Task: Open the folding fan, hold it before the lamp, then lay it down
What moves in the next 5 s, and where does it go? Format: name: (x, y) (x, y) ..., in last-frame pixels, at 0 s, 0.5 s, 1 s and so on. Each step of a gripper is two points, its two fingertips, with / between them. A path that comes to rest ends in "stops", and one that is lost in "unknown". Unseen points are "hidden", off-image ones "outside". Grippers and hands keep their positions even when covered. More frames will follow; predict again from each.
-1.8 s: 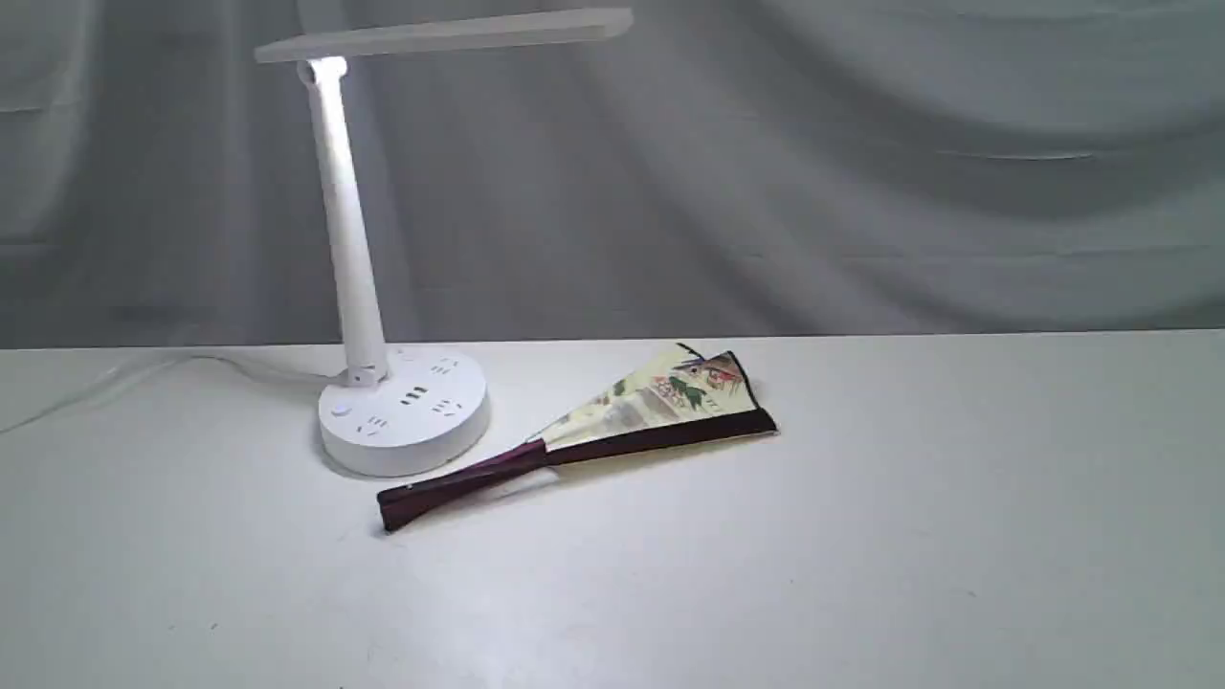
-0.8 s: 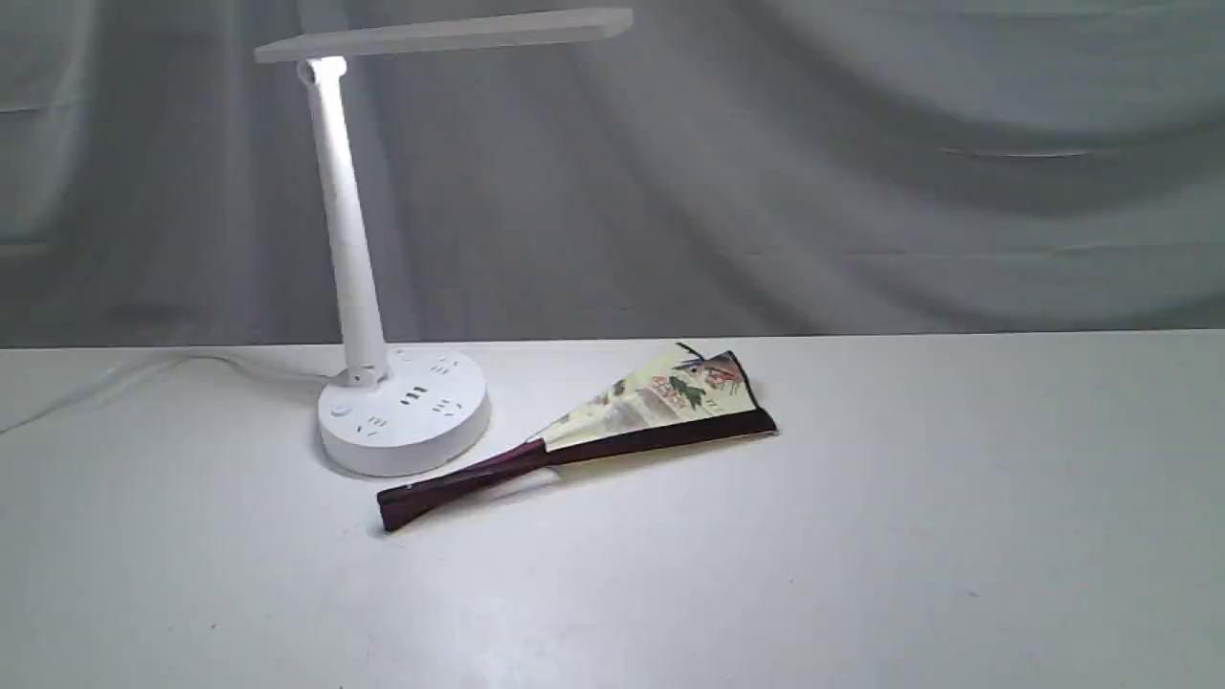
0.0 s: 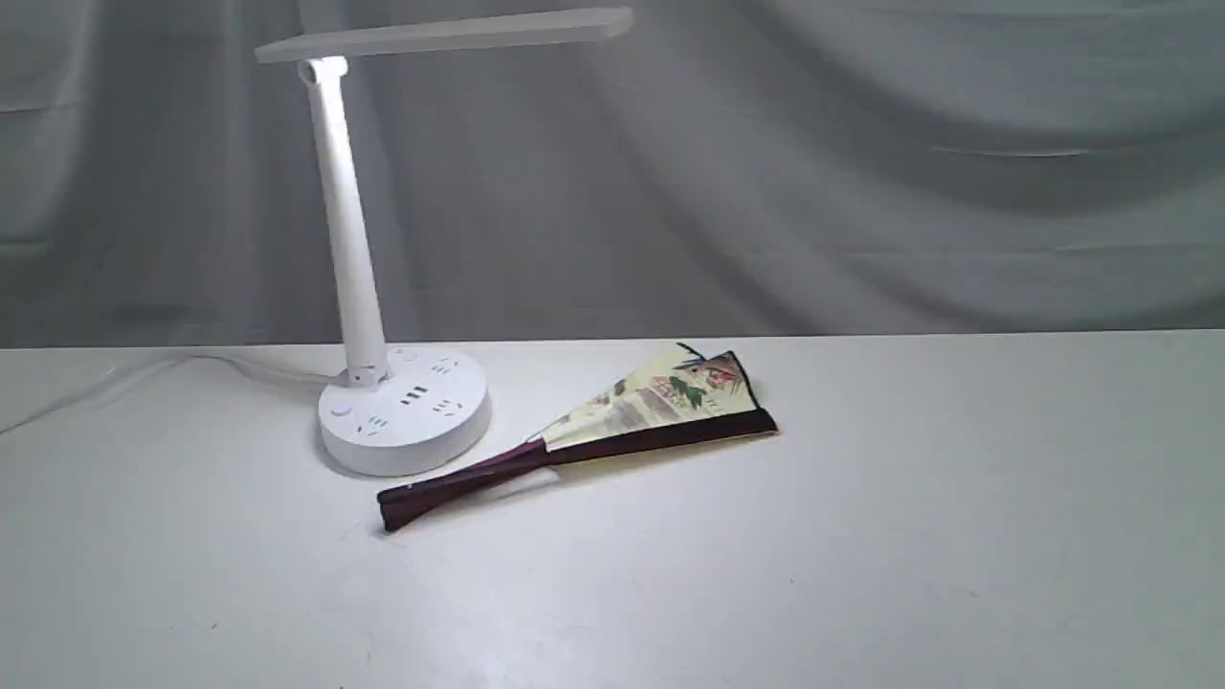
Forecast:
robot's left gripper: outside outside outside (31, 407)/(66, 409) (114, 404)/(144, 407) (203, 452)/(240, 462) (307, 430)/(365, 454) (345, 464)/(402, 480) (372, 462)/(429, 473) (380, 426)/(435, 442) (385, 453)/(438, 471)
robot's right gripper: outside outside outside (1169, 338)/(1169, 338) (1083, 454)/(1136, 447) (1037, 567)/(1115, 555) (1025, 612)/(1103, 598) (1023, 599)/(1100, 585) stops

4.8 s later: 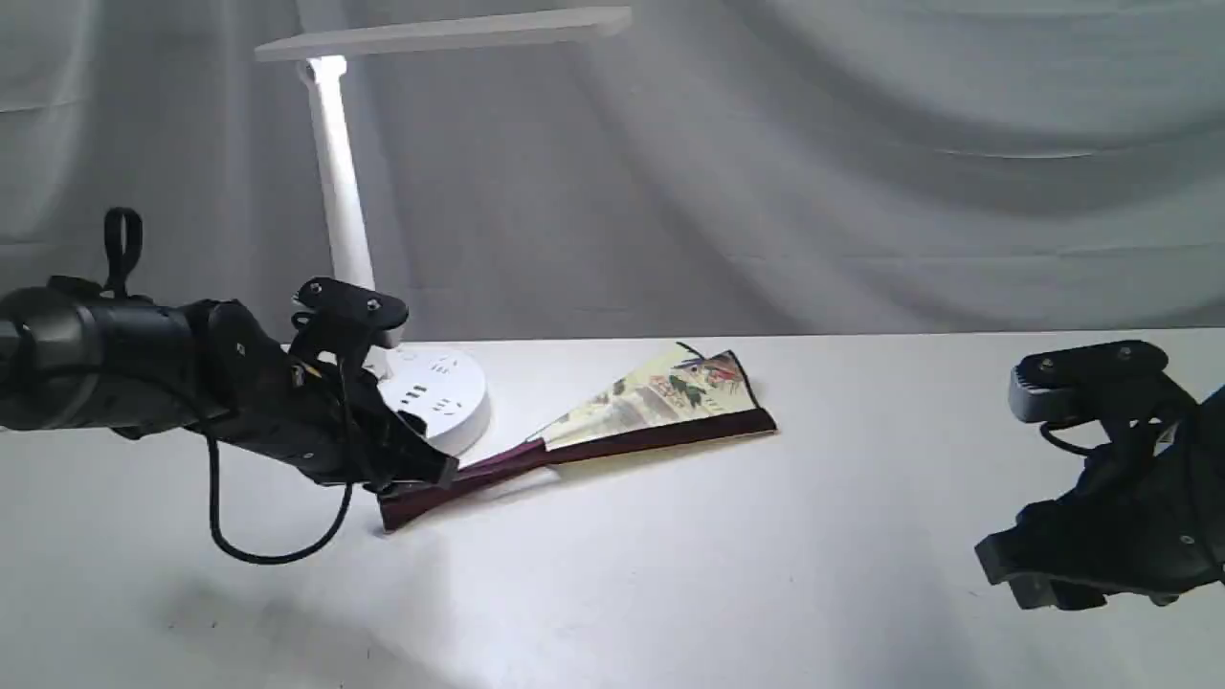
painted folding fan: (612, 425) (612, 425) (619, 426) (625, 427) (653, 441) (680, 453) stops
robot's left gripper: (383, 449)/(436, 467) (416, 456)/(468, 478) (419, 464)/(470, 486) (430, 502)/(481, 525) (516, 579)/(565, 612) (651, 629)/(702, 678) (656, 563)/(713, 608) (419, 524)/(482, 542) (336, 508)/(400, 534) stops
robot's right gripper: (1022, 596)/(1099, 582) (1022, 596)/(1099, 582) (1022, 595)/(1099, 581) (1022, 595)/(1099, 580) (1021, 595)/(1099, 581) (1020, 595)/(1098, 581) (1002, 587)/(1081, 581) (917, 550)/(990, 565) (842, 537)/(902, 566) (770, 460)/(816, 500) (746, 427)/(785, 473)

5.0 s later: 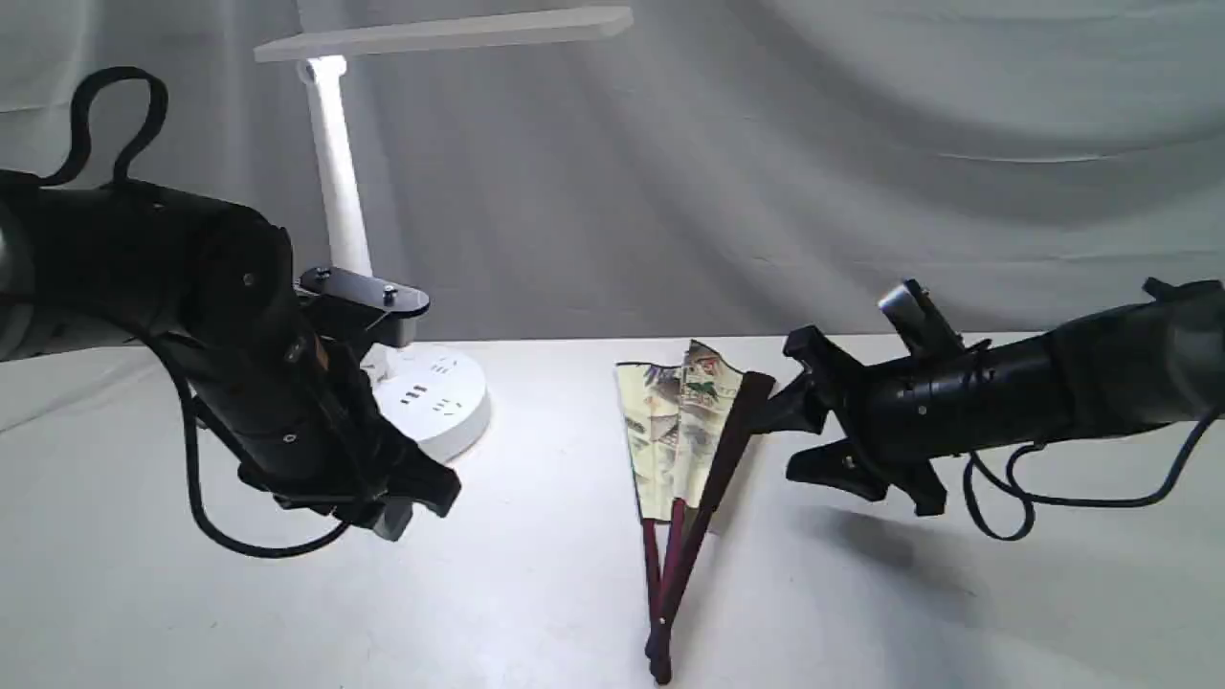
painted folding fan: (687, 459) (687, 459) (687, 459) (670, 458) (663, 457) (649, 460) (687, 446) (746, 427) (815, 410) (825, 403) (826, 405)
robot's left gripper: (343, 504)/(407, 528) (348, 506)/(413, 529) (349, 506)/(414, 528) (349, 506)/(414, 528) (349, 506)/(414, 528) (349, 506)/(414, 528) (349, 506)/(414, 528) (349, 506)/(414, 528) (375, 461)/(438, 481) (413, 444)/(460, 460) (420, 417)/(456, 433)
robot's right gripper: (746, 427)/(785, 473) (718, 433)/(749, 480) (710, 437)/(742, 478) (692, 429)/(724, 468) (684, 422)/(714, 458) (678, 437)/(683, 444) (689, 400)/(691, 408) (802, 378)/(804, 386) (860, 356)/(862, 364) (872, 348)/(874, 356) (872, 349)/(874, 357)

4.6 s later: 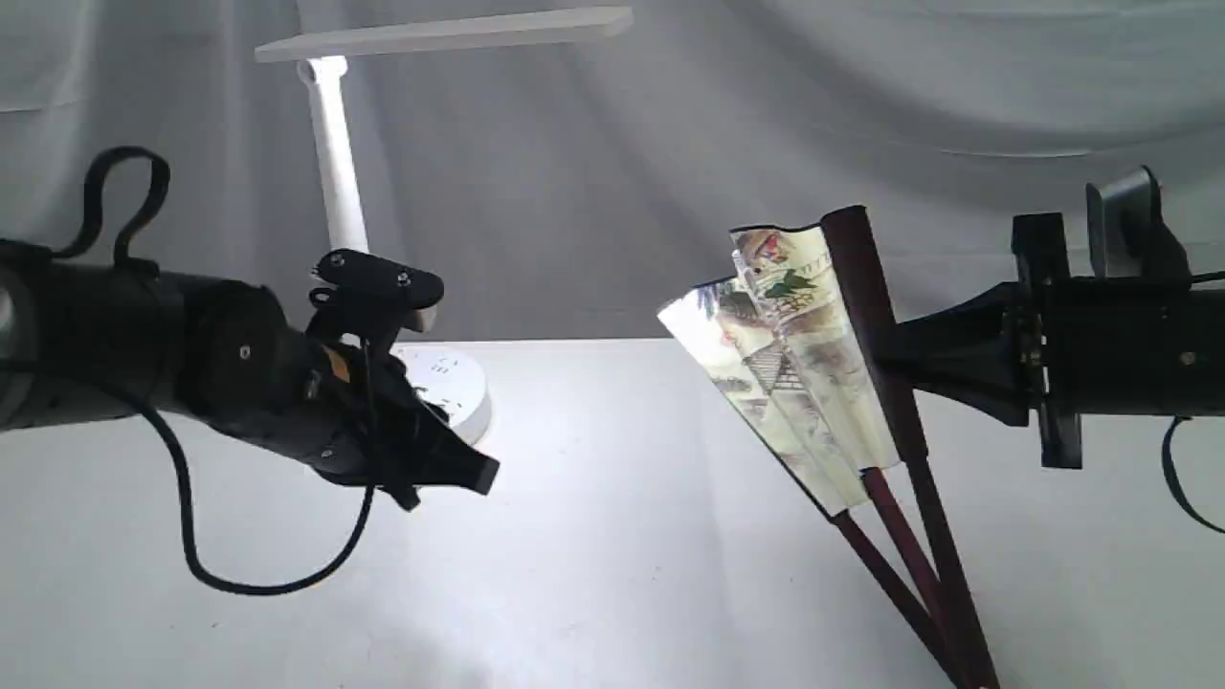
painted folding fan: (827, 402) (826, 406) (825, 409) (812, 415) (781, 425) (751, 434) (727, 444) (723, 428) (716, 424) (709, 430) (701, 434)
robot's left gripper: (419, 453)/(456, 467) (420, 405)/(456, 420) (517, 371)/(550, 380) (550, 460)/(582, 440) (585, 454)/(604, 409) (587, 450)/(595, 395) (605, 415)/(613, 360) (626, 435)/(632, 379) (617, 424)/(622, 366) (603, 435)/(610, 377) (616, 432)/(619, 379)
robot's right gripper: (872, 348)/(874, 356) (872, 349)/(874, 357) (872, 349)/(874, 357) (872, 364)/(875, 372) (849, 381)/(852, 389) (805, 391)/(808, 399) (772, 404)/(775, 411) (771, 390)/(773, 397) (769, 385)/(771, 392) (768, 390)/(770, 397) (752, 395)/(755, 403)

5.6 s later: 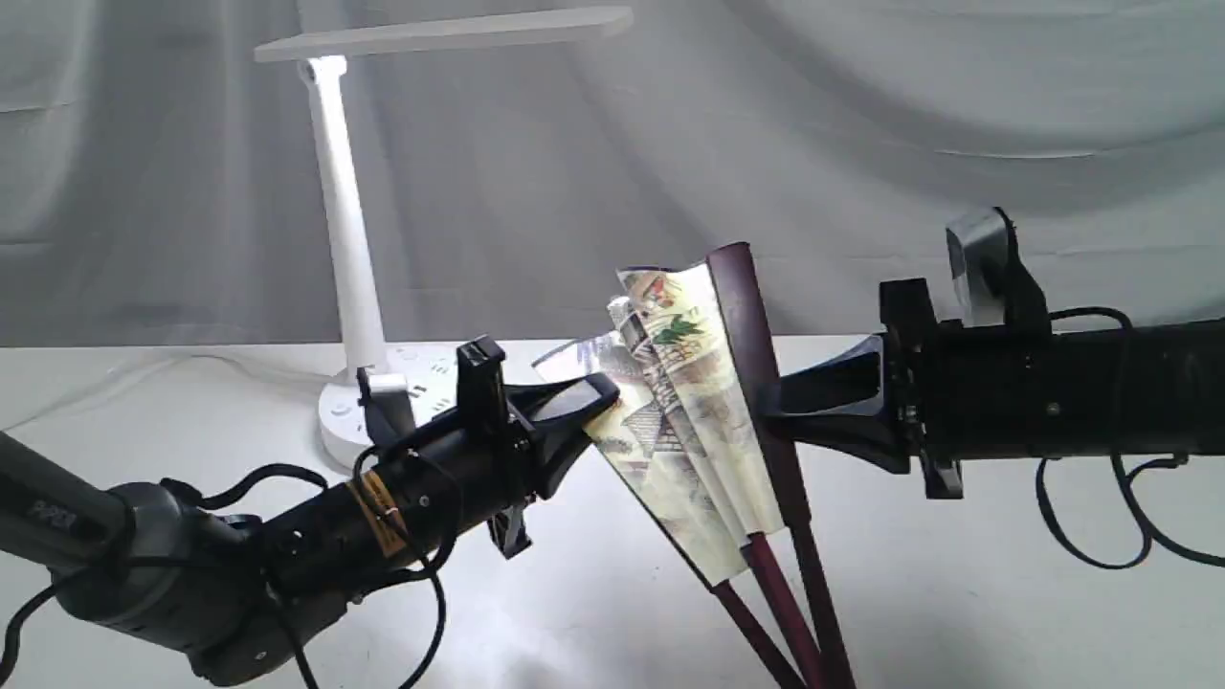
painted folding fan: (701, 436) (704, 436) (724, 464) (740, 482) (728, 479) (715, 470) (717, 459) (738, 435) (774, 398) (809, 352) (841, 310)
robot's left gripper: (616, 400)/(616, 391) (617, 382)/(617, 379) (627, 383)/(627, 381) (665, 392)/(665, 389) (655, 389)/(655, 387) (639, 386)/(639, 384) (631, 373)/(631, 371) (613, 351)/(613, 348) (590, 322)/(590, 319) (559, 296)/(559, 294) (525, 276)/(524, 274)
robot's right gripper: (755, 404)/(758, 411) (752, 395)/(760, 413) (749, 373)/(765, 412) (746, 384)/(760, 424) (747, 388)/(759, 424) (753, 385)/(756, 393) (757, 381)/(760, 389) (822, 367)/(826, 375) (922, 340)/(925, 351) (1022, 323)/(1023, 335) (1145, 313)/(1146, 328)

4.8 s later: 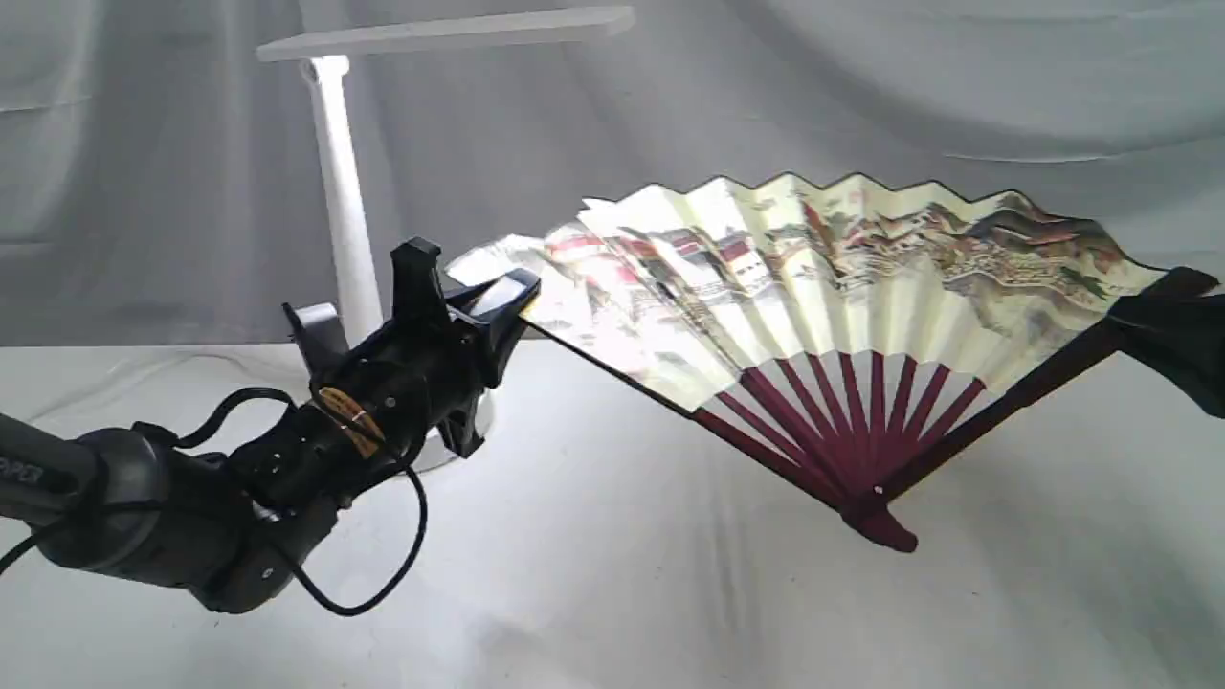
painted folding fan: (836, 320) (848, 297) (877, 288) (882, 290) (877, 293) (803, 294) (696, 298) (652, 269) (625, 233) (609, 201) (611, 184)
robot's left gripper: (535, 282)/(535, 280) (523, 275)/(523, 273) (541, 285)/(540, 283) (529, 312)/(529, 309) (528, 314)/(527, 312) (476, 326)/(476, 323) (361, 315)/(360, 312) (307, 307)/(306, 303) (285, 263)/(282, 257) (263, 246)/(260, 240) (245, 211)/(241, 206)
robot's right gripper: (1106, 315)/(1107, 329) (1190, 313)/(1191, 328) outside outside outside (1192, 317)/(1193, 332) (1063, 323)/(1065, 338) (996, 293)/(1000, 309) (992, 273)/(995, 290) (983, 200)/(984, 219) (999, 135)/(999, 155)

